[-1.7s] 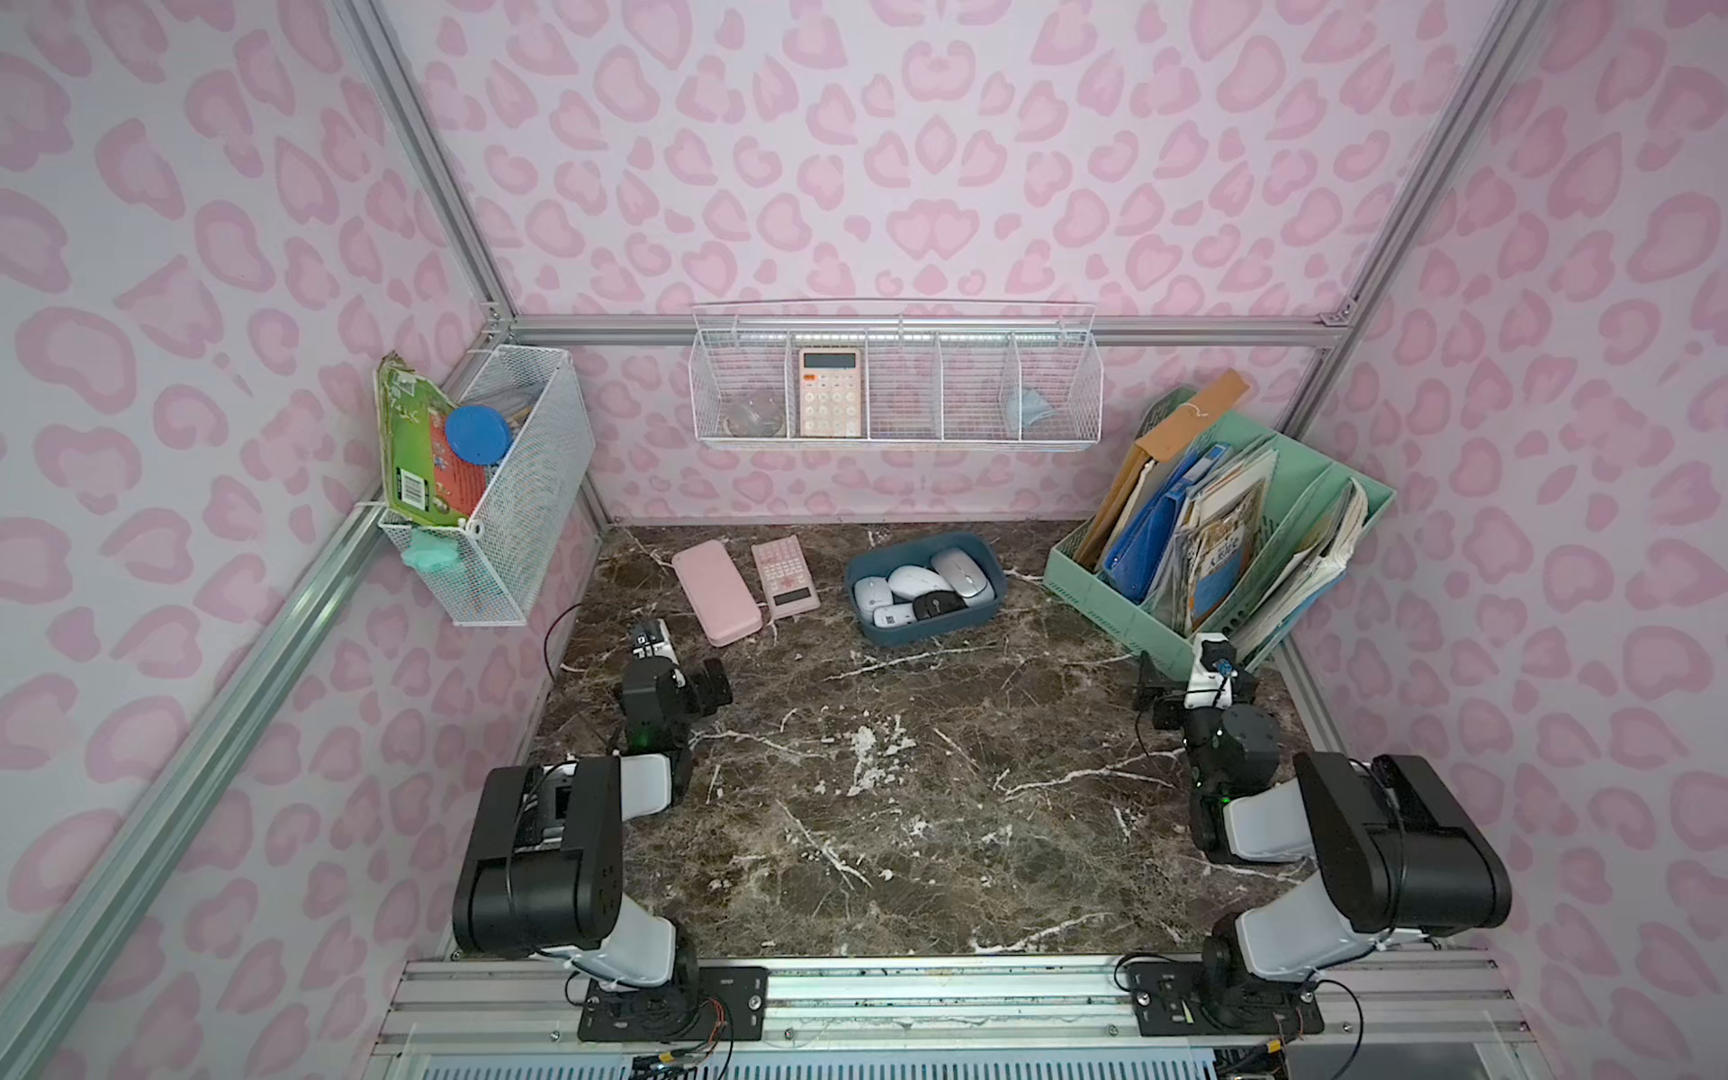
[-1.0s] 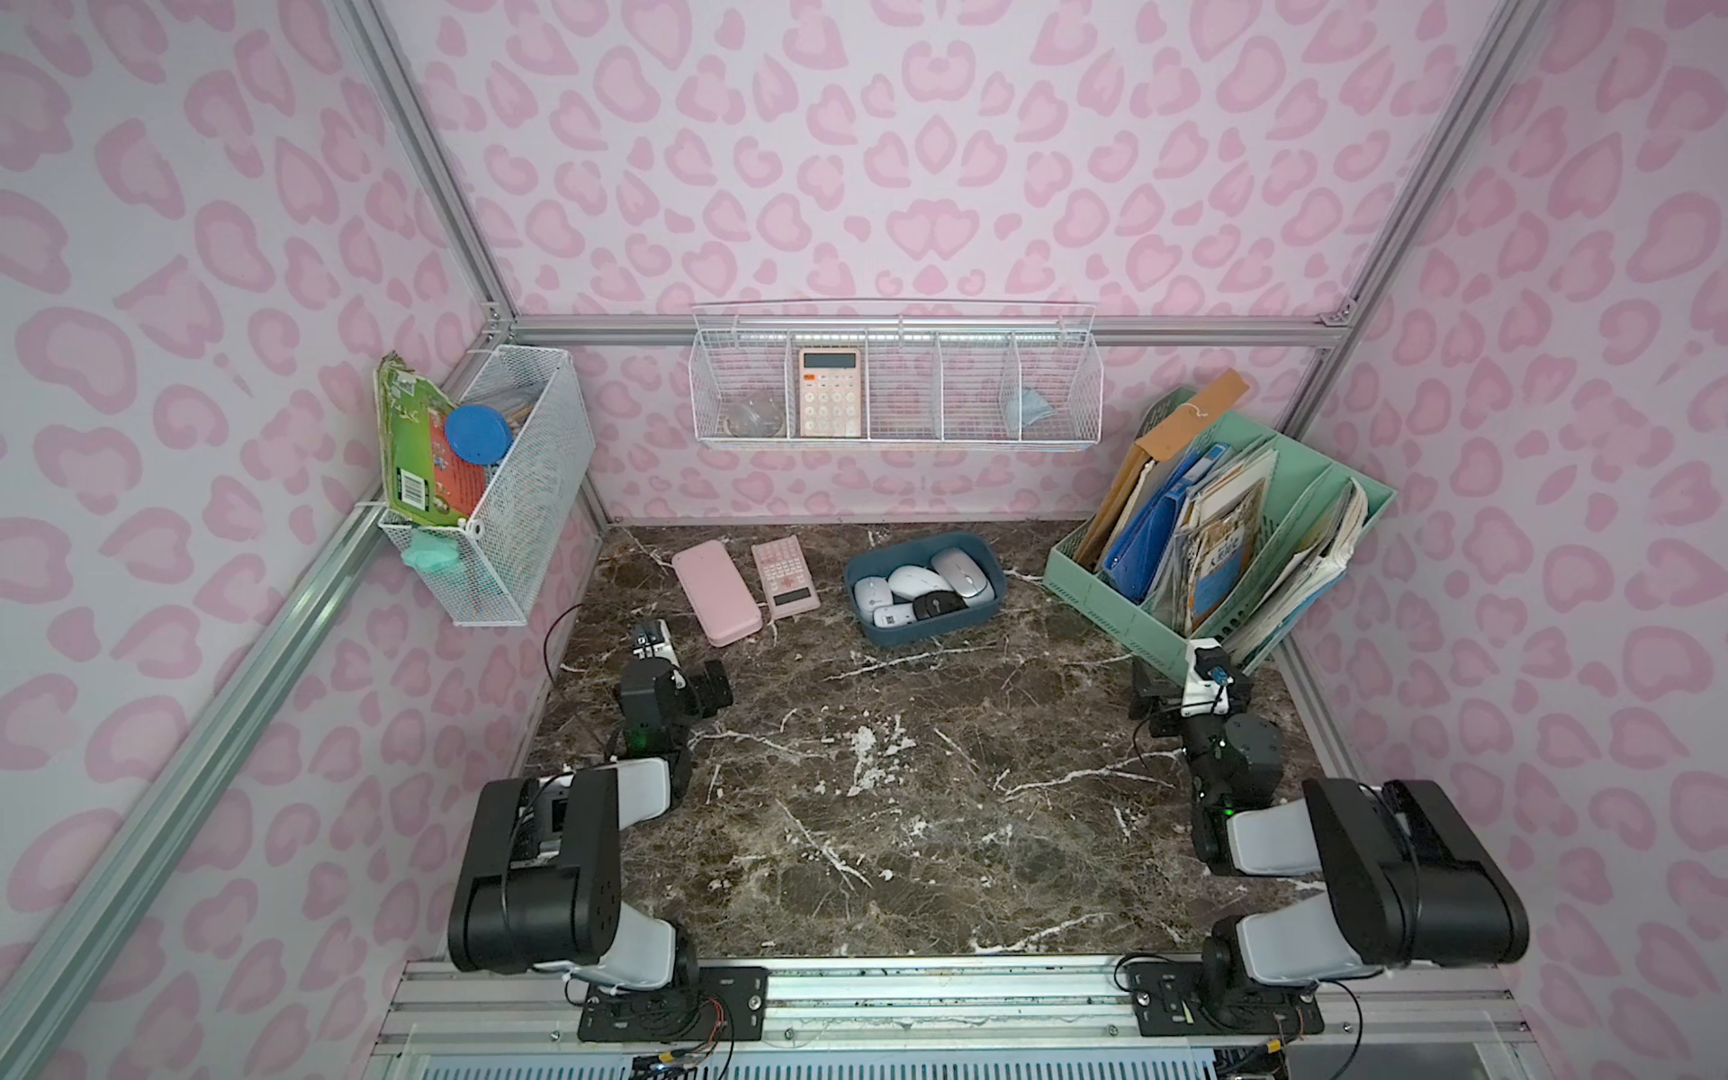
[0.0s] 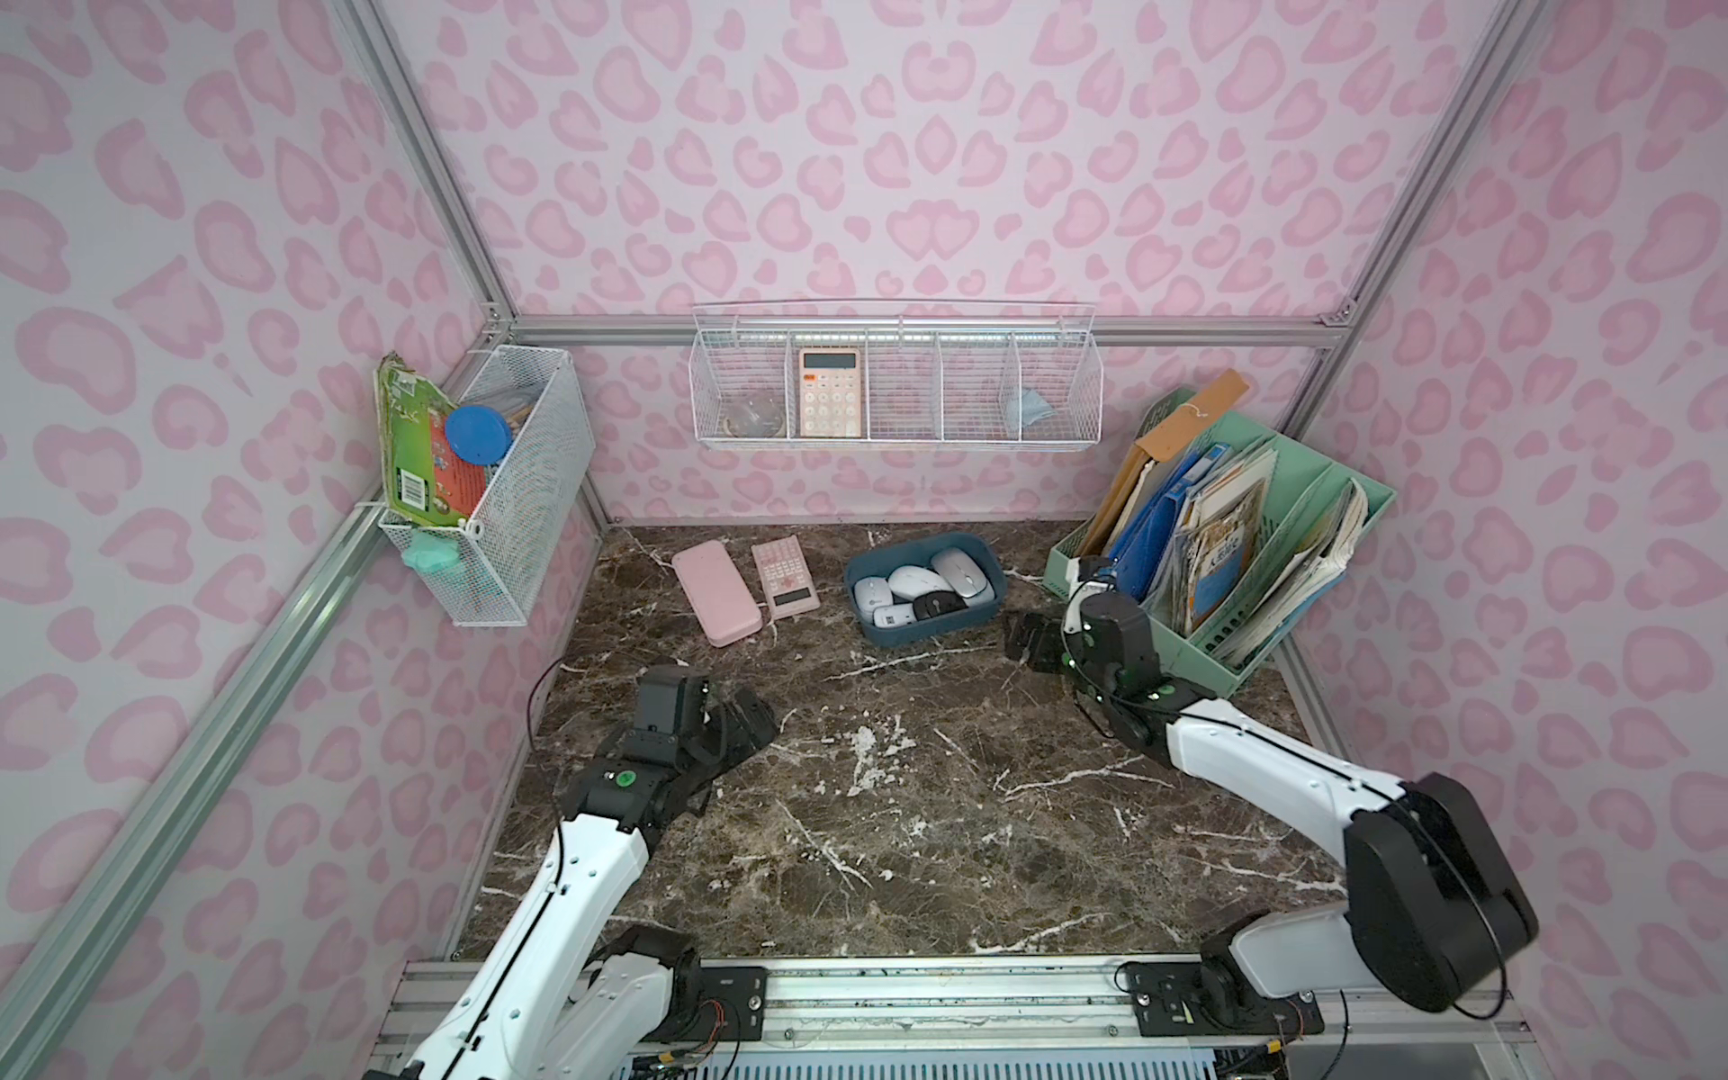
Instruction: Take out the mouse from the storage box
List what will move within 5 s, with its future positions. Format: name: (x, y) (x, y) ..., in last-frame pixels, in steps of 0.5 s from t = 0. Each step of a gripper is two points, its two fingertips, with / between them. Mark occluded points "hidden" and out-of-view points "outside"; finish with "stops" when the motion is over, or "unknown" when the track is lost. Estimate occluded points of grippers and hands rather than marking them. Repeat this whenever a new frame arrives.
teal storage box: (923, 589) (923, 589) (923, 589) (923, 591) (923, 597) (928, 643) (903, 700) (901, 710) (909, 710) (927, 707) (938, 705)
silver mouse: (961, 572) (961, 572) (961, 572) (961, 575) (961, 580) (967, 627) (947, 678) (946, 688) (953, 690) (972, 696) (984, 701)
black mouse: (937, 605) (937, 605) (937, 605) (938, 607) (940, 613) (946, 663) (928, 724) (923, 734) (929, 733) (940, 732) (947, 732)
white oval mouse: (918, 583) (918, 583) (918, 583) (919, 586) (921, 591) (927, 637) (906, 694) (902, 702) (907, 700) (924, 698) (936, 697)
flat white mouse: (969, 580) hidden hidden hidden hidden hidden hidden (956, 702) (964, 702) (981, 707) (994, 712)
small white mouse: (872, 597) (872, 597) (872, 597) (873, 599) (875, 605) (877, 651) (855, 710) (851, 718) (856, 716) (872, 706) (883, 699)
slim white mouse: (904, 613) (904, 613) (904, 613) (904, 616) (904, 624) (908, 671) (887, 735) (883, 745) (886, 743) (896, 738) (905, 734)
left gripper: (748, 691)/(775, 729) (757, 702)/(780, 744) (767, 712)/(785, 758) (772, 718)/(788, 767) (772, 718)/(788, 767) (776, 715)/(795, 764) (786, 715)/(804, 764) (809, 710)/(825, 758) (846, 686)/(860, 725) (882, 669)/(884, 708) (865, 676)/(866, 719)
right gripper: (1012, 616)/(1007, 656) (997, 599)/(999, 632) (981, 582)/(990, 608) (972, 574)/(985, 596) (972, 578)/(985, 602) (975, 624)/(988, 652) (945, 680)/(969, 715) (966, 681)/(978, 719) (978, 689)/(982, 732) (990, 710)/(988, 751) (1016, 700)/(1012, 744)

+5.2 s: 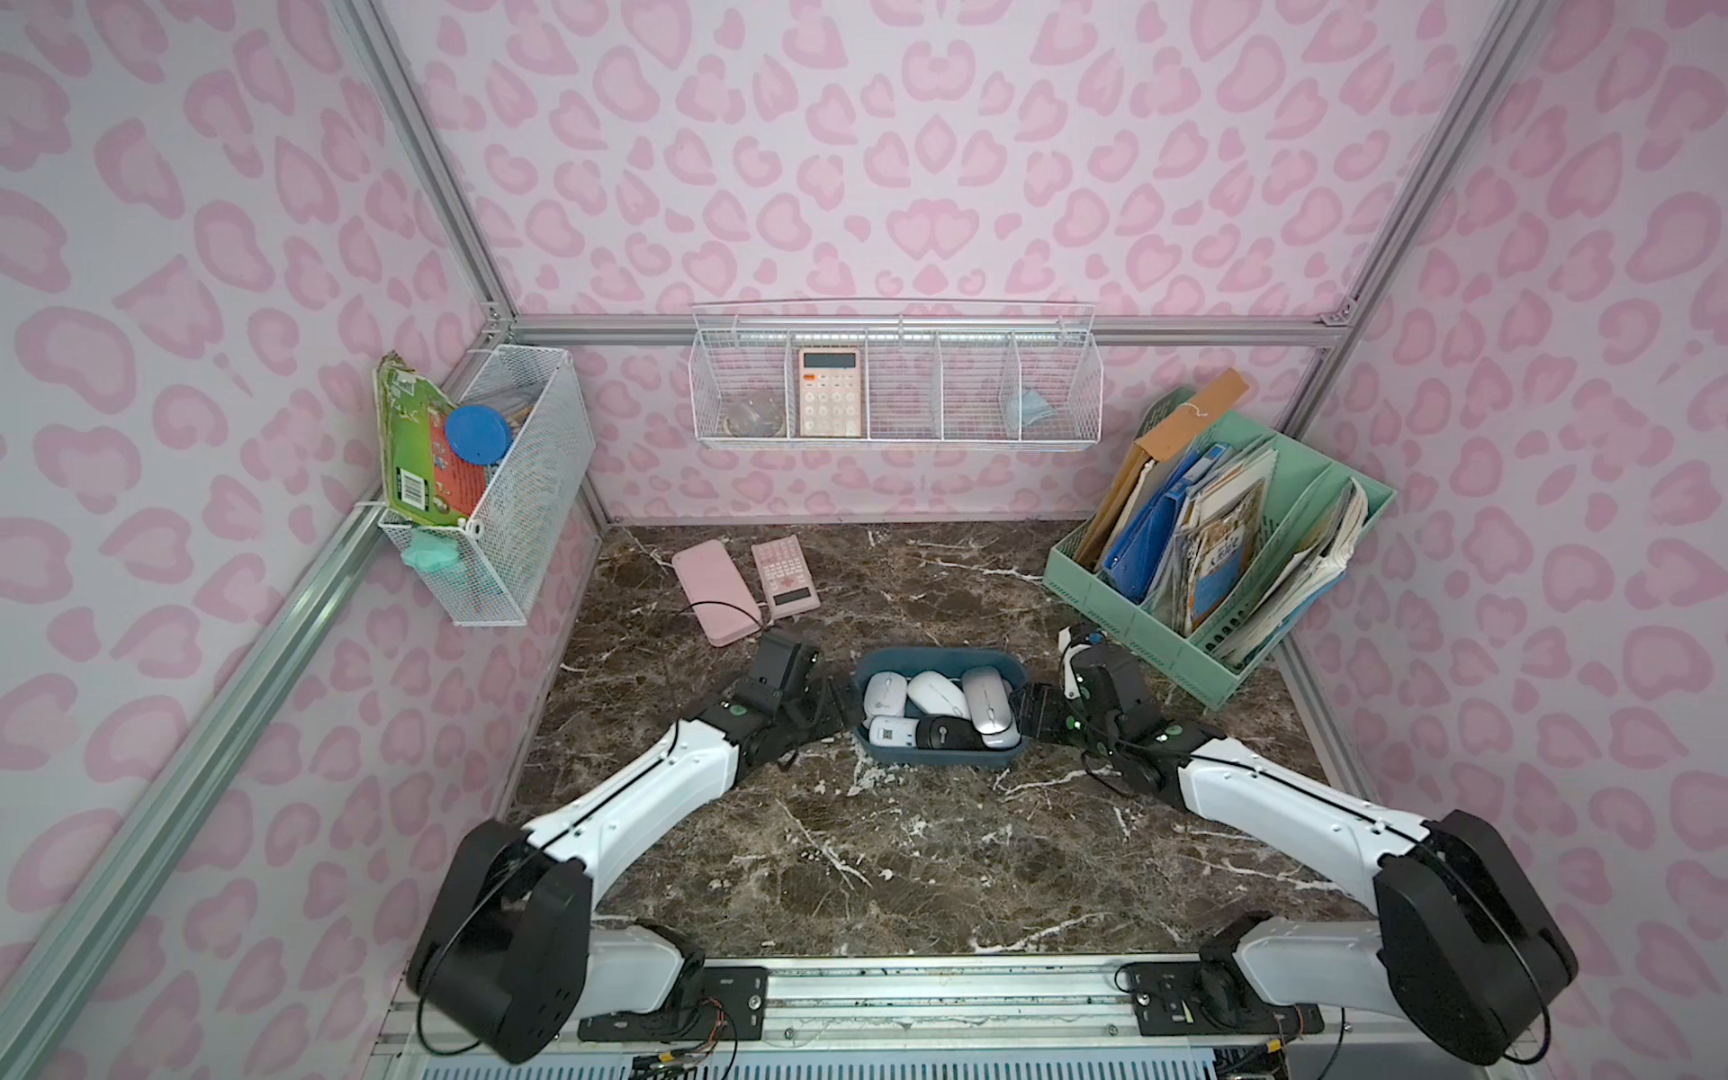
silver mouse: (985, 702) (985, 702) hidden hidden hidden hidden hidden hidden (970, 865) stops
left gripper: (845, 683)/(851, 726) (772, 751)/(786, 800) (773, 759)/(783, 810) (781, 759)/(790, 812) (786, 759)/(794, 813) (785, 758)/(793, 813) (780, 759)/(786, 815) (772, 763)/(781, 820) (767, 767)/(778, 823) (769, 767)/(780, 823) (838, 708)/(842, 762)
right gripper: (1029, 688)/(1026, 734) (973, 684)/(978, 729) (956, 692)/(981, 723) (956, 697)/(989, 720) (956, 699)/(994, 718) (951, 700)/(989, 722) (934, 710)/(972, 740) (936, 777)/(947, 821) (934, 825)/(925, 879) (928, 819)/(920, 873) (1032, 774)/(1030, 824)

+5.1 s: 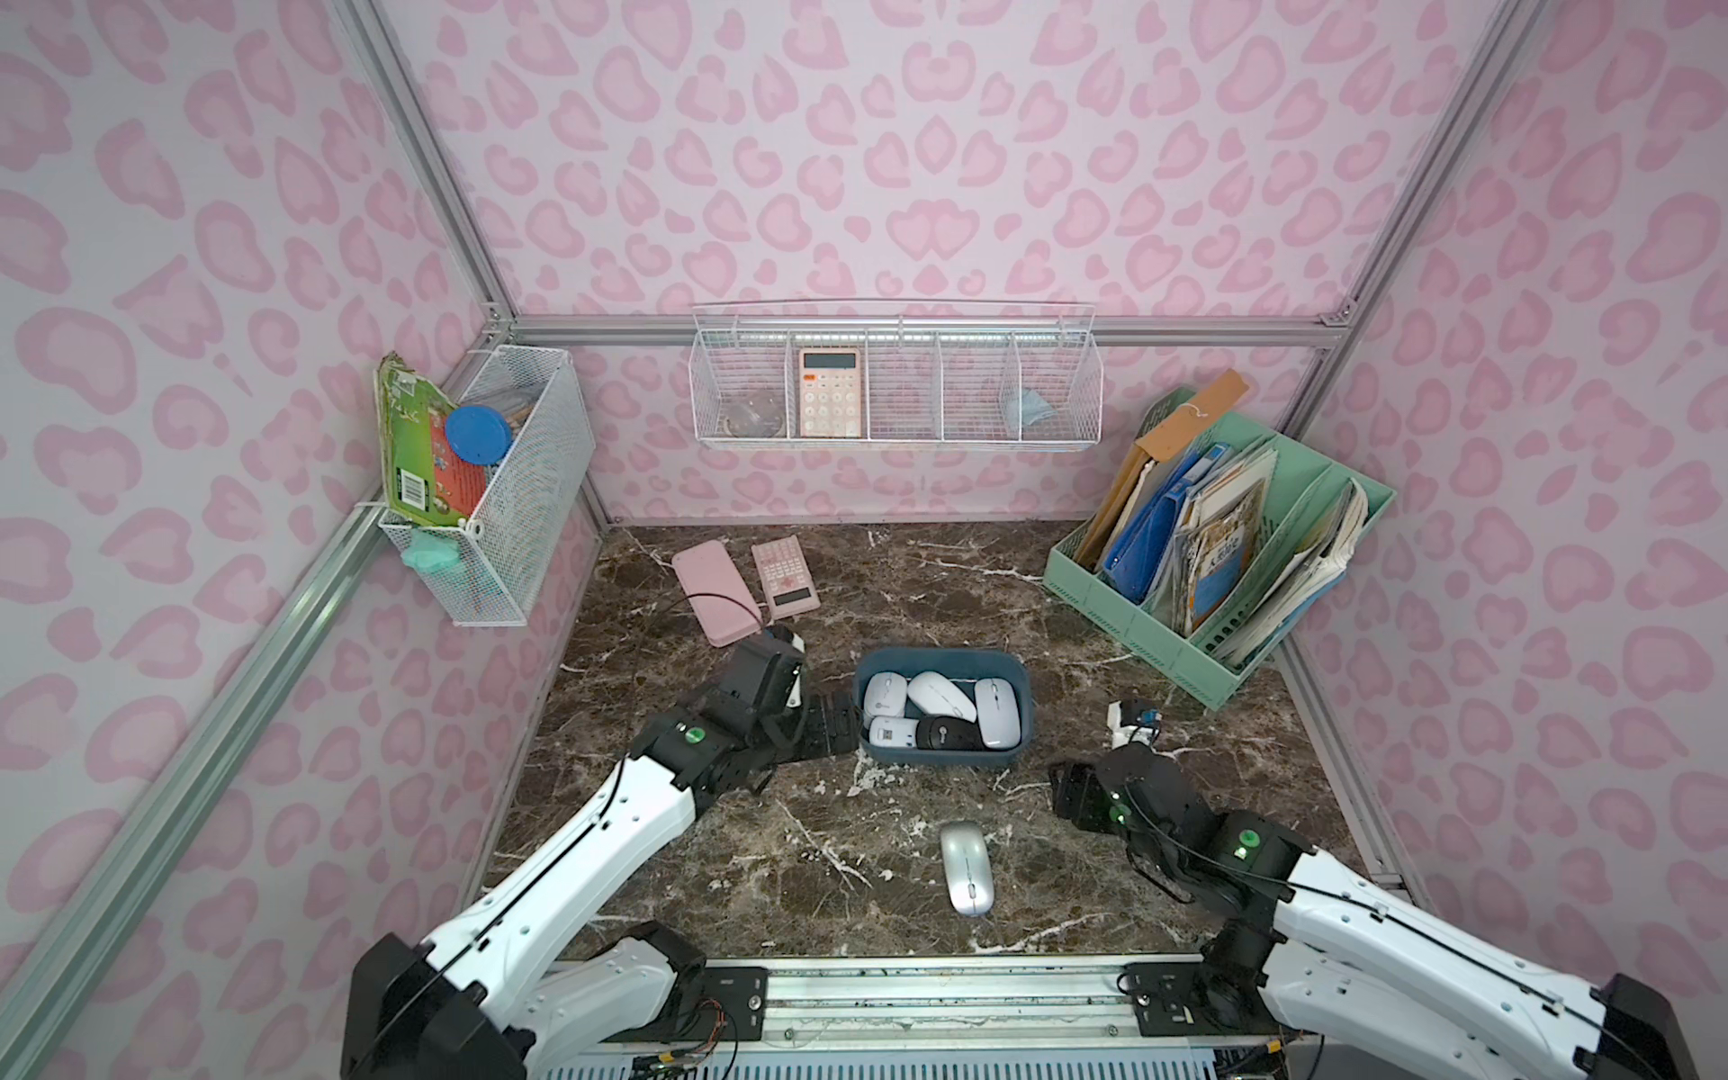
black mouse: (948, 732) (948, 732) (948, 732) (948, 732) (953, 732) (949, 728) (929, 731) (900, 784) (875, 829) stops
left gripper: (853, 694)/(856, 748) (934, 675)/(929, 726) (950, 686)/(940, 737) (959, 699)/(942, 742) (969, 705)/(950, 745) (964, 703)/(949, 743) (945, 707)/(931, 752) (916, 760)/(903, 813) (887, 800)/(876, 858) (881, 809)/(870, 871) (885, 805)/(874, 872)
right gripper: (1056, 764)/(1056, 813) (1061, 769)/(1064, 818) (1058, 769)/(1061, 818) (1056, 772)/(1061, 818) (1056, 772)/(1061, 818) (1056, 772)/(1061, 818) (1054, 771)/(1060, 817) (1048, 765)/(1056, 813) (1034, 759)/(1044, 808) (1024, 749)/(1030, 796) (1009, 750)/(1012, 798)

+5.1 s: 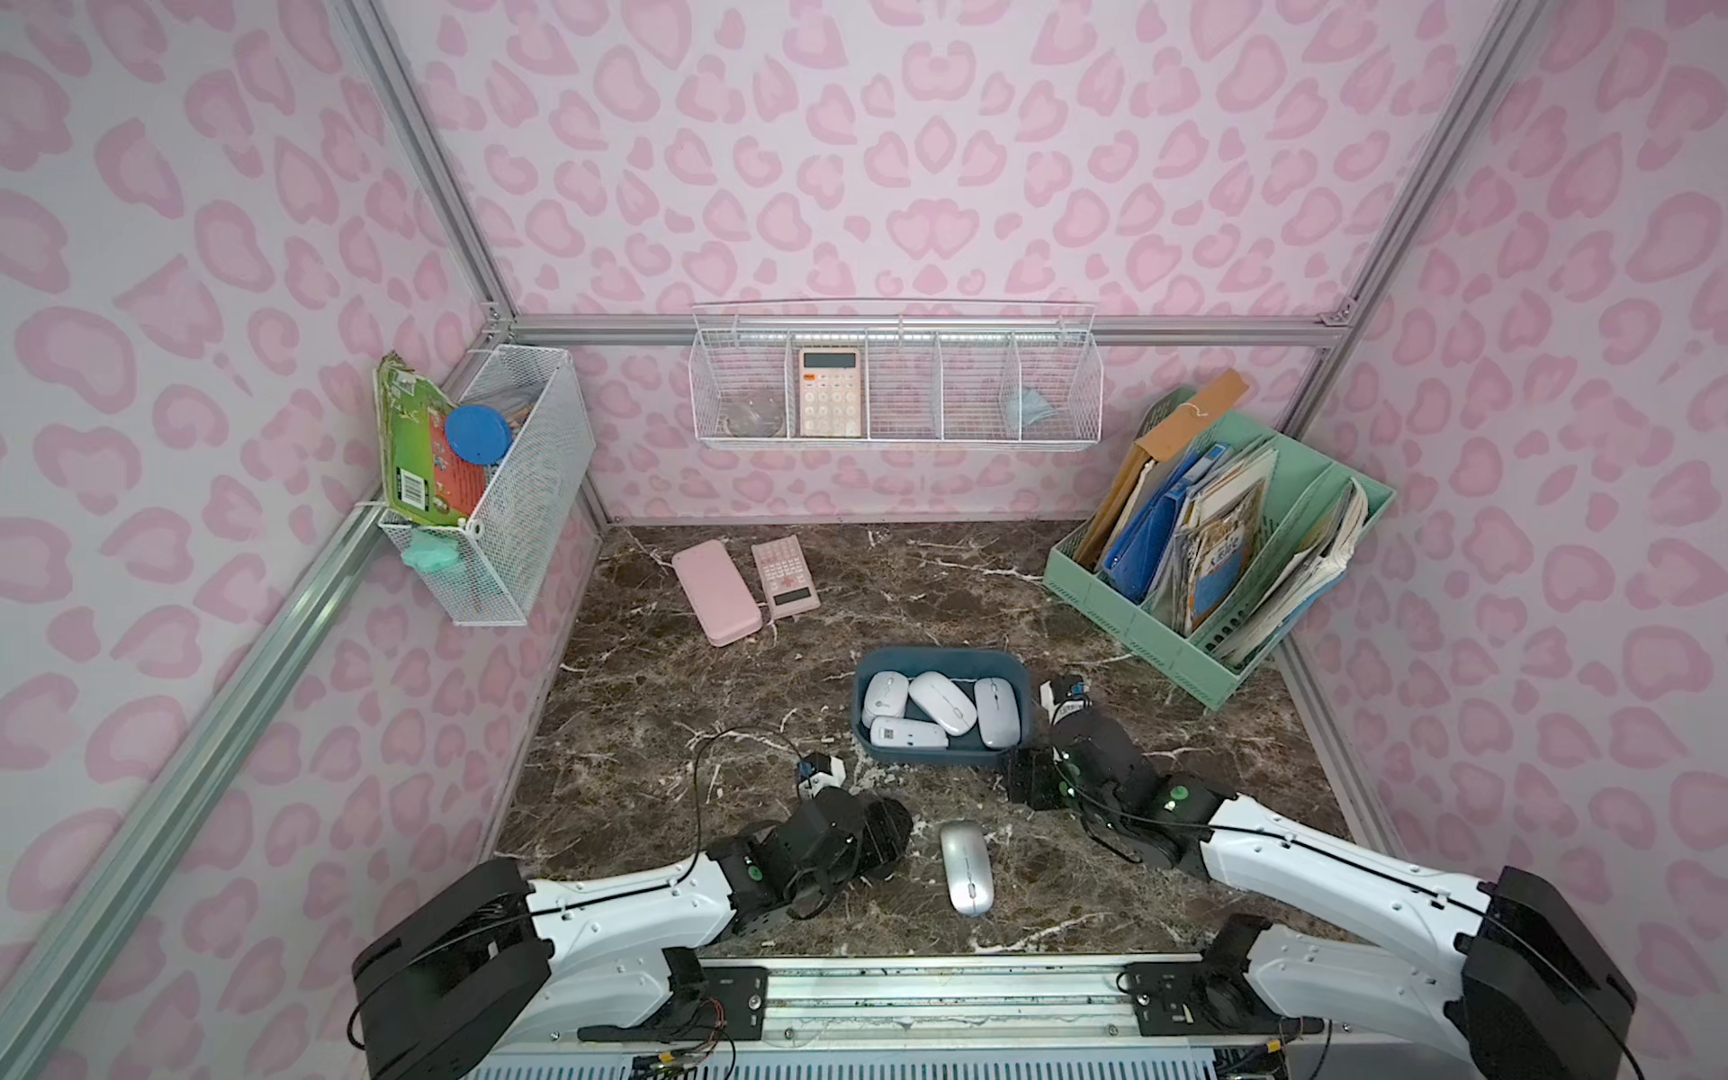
white oval mouse: (942, 702) (942, 702) (942, 702) (943, 703) (946, 707) (951, 701) (966, 701) (990, 748) (1014, 799) (1028, 842) (1017, 850)
left gripper: (886, 805)/(875, 872) (836, 805)/(837, 871) (776, 797)/(781, 867) (777, 796)/(780, 866) (774, 793)/(780, 863) (772, 791)/(780, 861) (772, 791)/(780, 861) (774, 793)/(783, 862) (779, 796)/(788, 864) (793, 796)/(801, 861) (850, 750)/(852, 809)
right gripper: (1007, 751)/(1010, 799) (978, 725)/(985, 773) (932, 698)/(950, 744) (915, 699)/(949, 731) (916, 708)/(963, 715) (922, 706)/(971, 702) (936, 709)/(987, 696) (962, 758)/(1013, 742) (987, 813)/(1039, 797) (998, 856)/(1052, 842) (1000, 846)/(1044, 851)

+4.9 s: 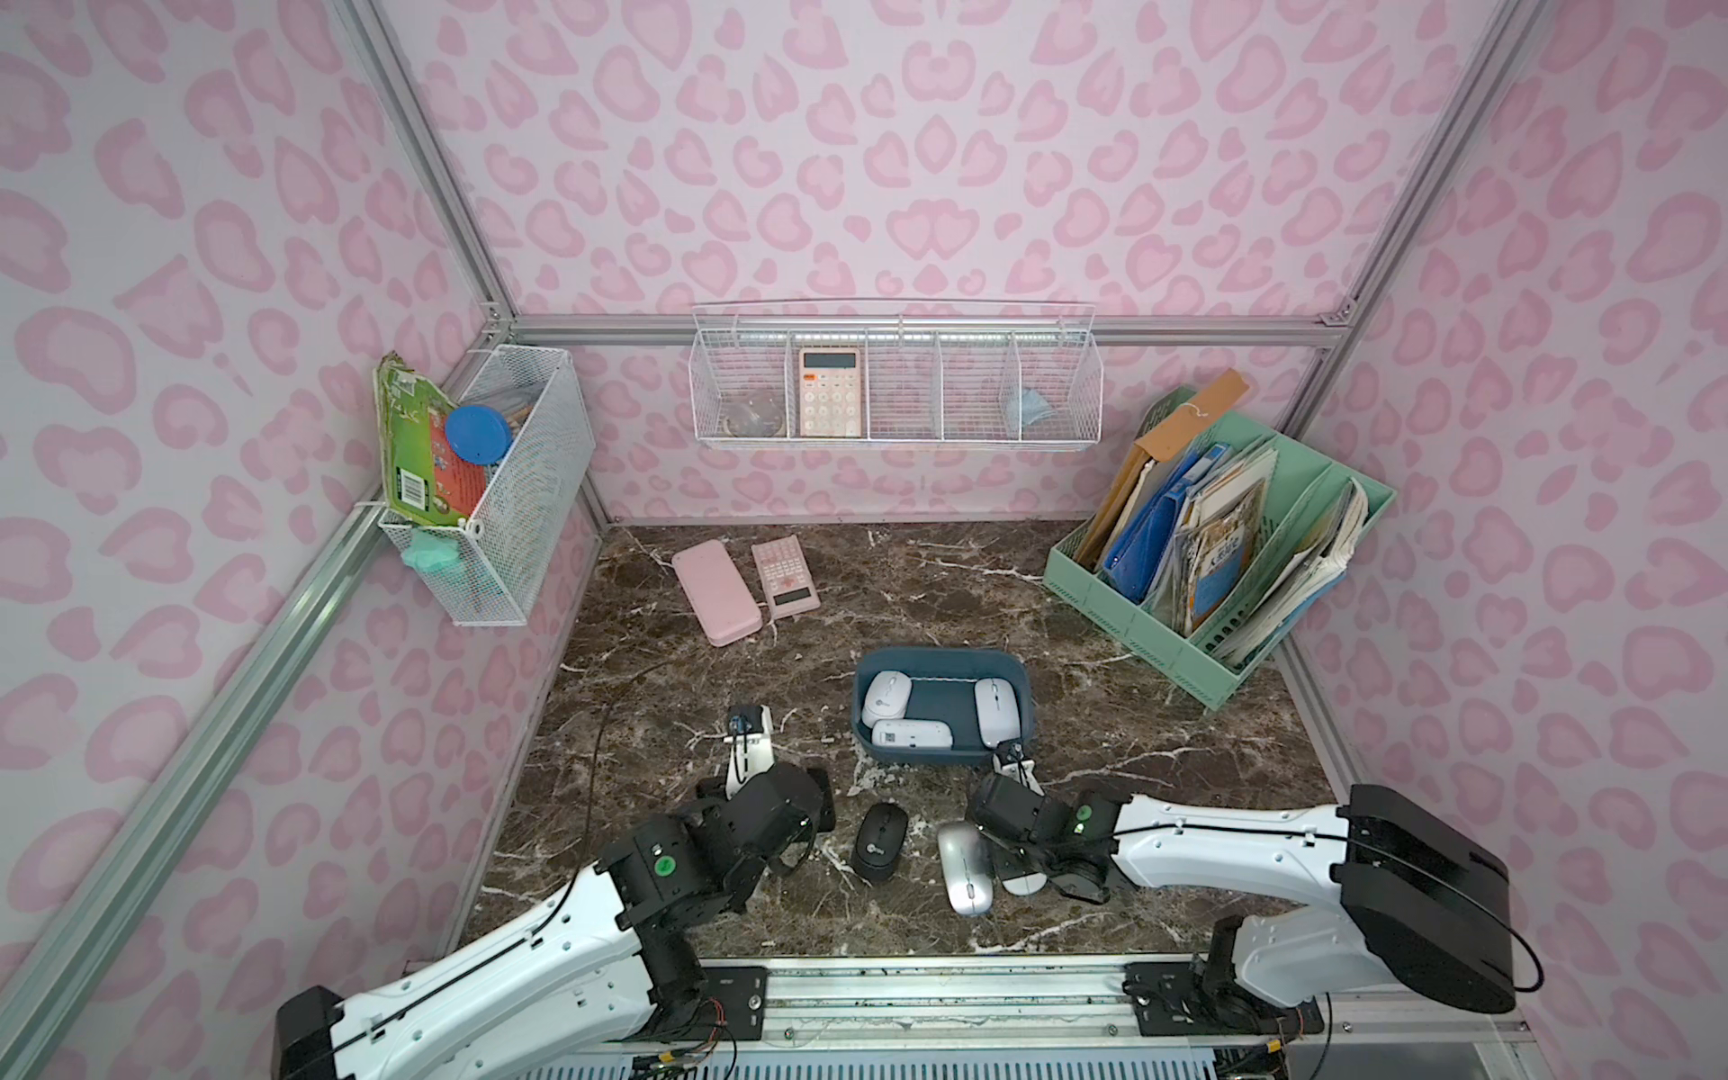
flat white mouse: (996, 713) (996, 713) (996, 713) (996, 713) (981, 713) (976, 713) (974, 713) (970, 713) (956, 703) (907, 710) (829, 744)
left gripper: (824, 769)/(829, 829) (942, 688)/(935, 743) (1011, 673)/(1005, 717) (1025, 680)/(1017, 721) (1008, 685)/(993, 726) (1000, 686)/(984, 726) (998, 686)/(982, 726) (994, 686)/(978, 726) (980, 679)/(965, 719) (928, 684)/(921, 726) (837, 717)/(848, 756)
right gripper: (991, 861)/(1045, 850) (1031, 803)/(1045, 855) (1057, 810)/(1070, 863) (1056, 810)/(1069, 864) (1056, 810)/(1069, 864) (1056, 810)/(1069, 864) (1055, 810)/(1069, 864) (1053, 810)/(1067, 864) (1051, 810)/(1065, 864) (1043, 801)/(1055, 855) (1023, 787)/(1036, 841)

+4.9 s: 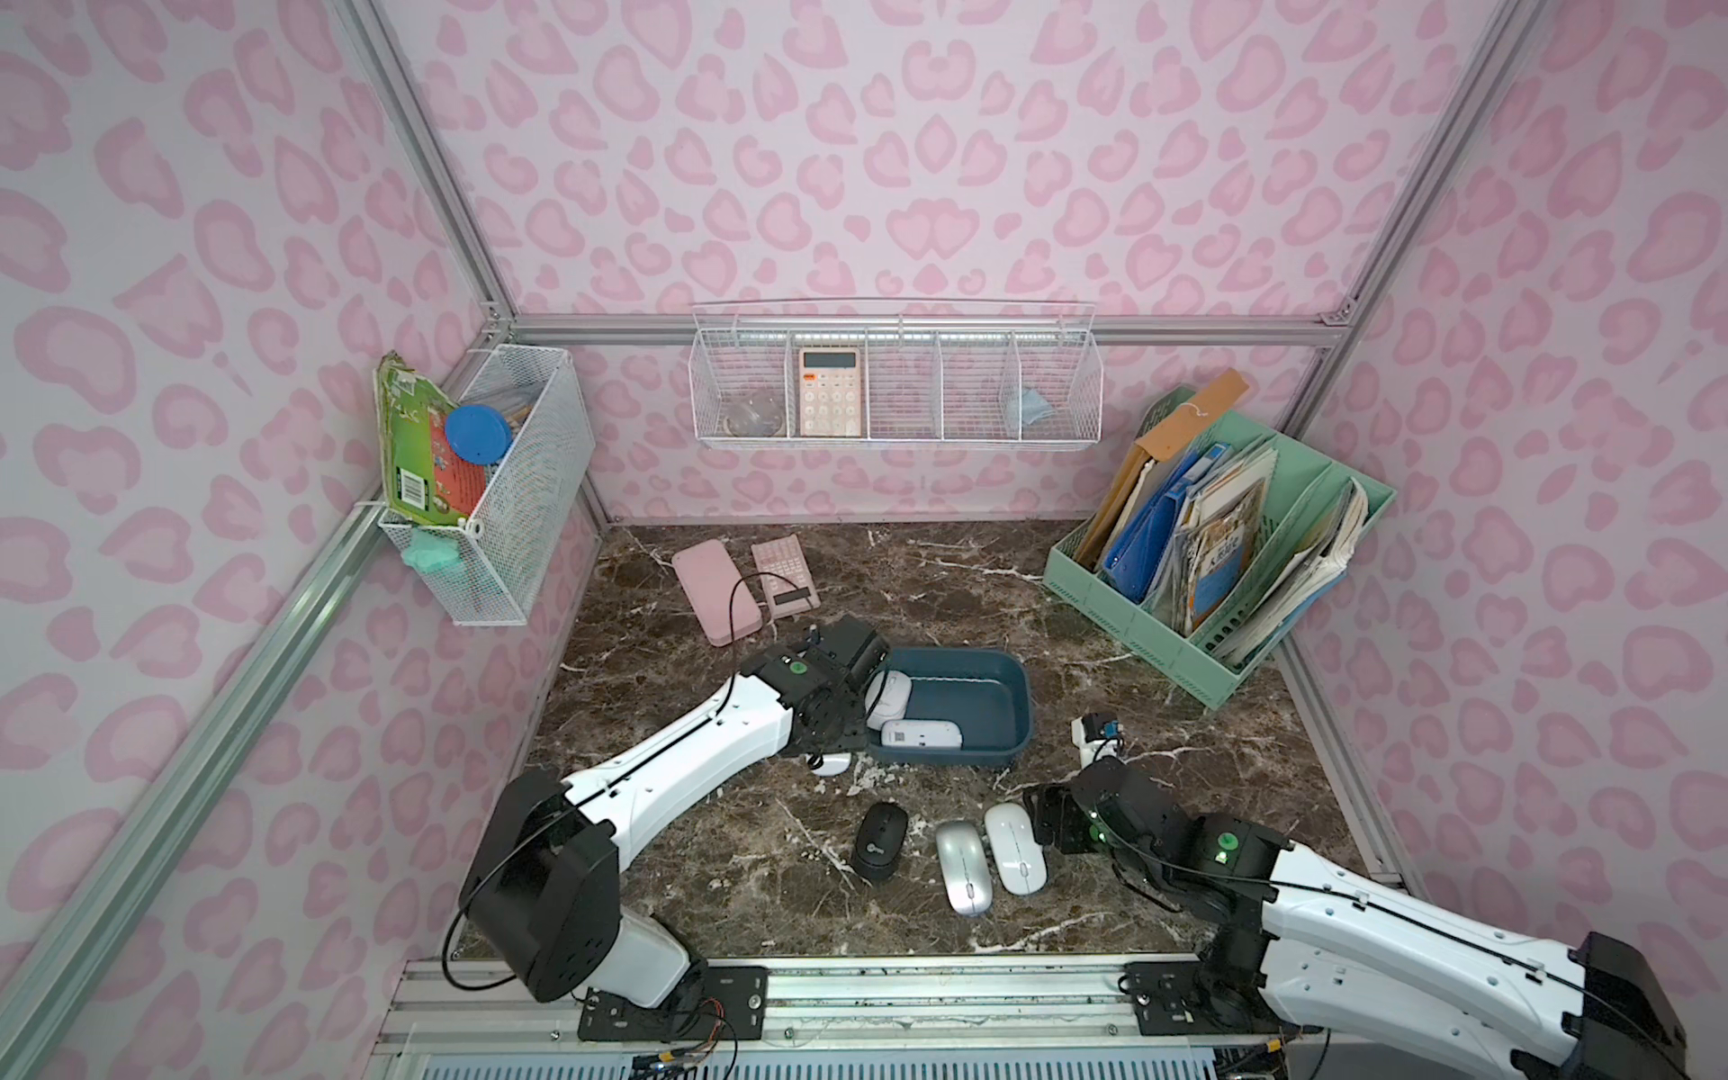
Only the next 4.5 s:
flat white mouse: (834, 740) (791, 769) stops
left gripper: (845, 713)/(853, 753) (783, 748)/(815, 775) (786, 764)/(829, 778) (778, 760)/(798, 804) (762, 767)/(774, 821) stops
right gripper: (1026, 788)/(1040, 842) (1004, 780)/(1015, 832) (996, 783)/(1004, 834) (952, 724)/(954, 774) (881, 684)/(893, 728) (862, 683)/(890, 721) (874, 692)/(906, 721) stops

